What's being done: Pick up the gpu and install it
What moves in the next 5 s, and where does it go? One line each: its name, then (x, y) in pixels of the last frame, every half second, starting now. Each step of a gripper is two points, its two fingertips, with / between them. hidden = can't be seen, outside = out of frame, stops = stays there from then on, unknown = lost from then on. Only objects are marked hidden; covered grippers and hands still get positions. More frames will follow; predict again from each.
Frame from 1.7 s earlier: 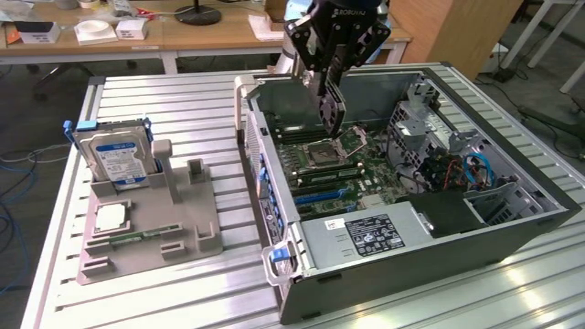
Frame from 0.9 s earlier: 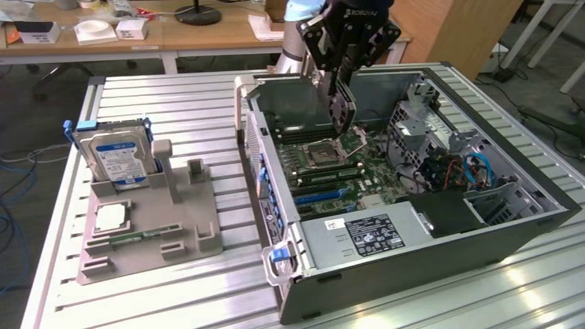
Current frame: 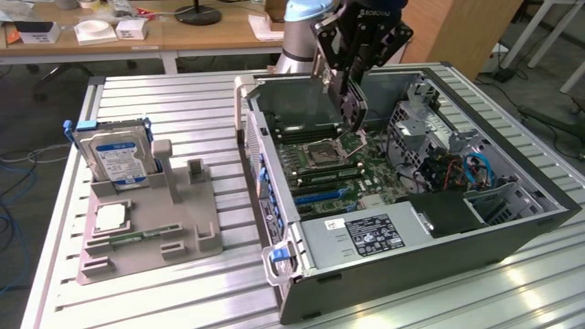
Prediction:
graphics card: (346, 95) (351, 94) (356, 94) (362, 93) (367, 93) (371, 92) (376, 91) (381, 90) stops
gripper: (348, 92)/(338, 93) (354, 92)/(343, 93) (359, 92)/(349, 92) (366, 91)/(356, 92) (374, 90)/(365, 91) (382, 90)/(372, 91) (389, 89)/(380, 90) stops

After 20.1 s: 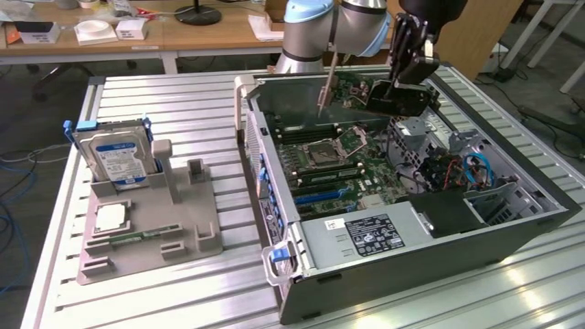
graphics card: (376, 94) (376, 96) (376, 98) (374, 101) (373, 104) stops

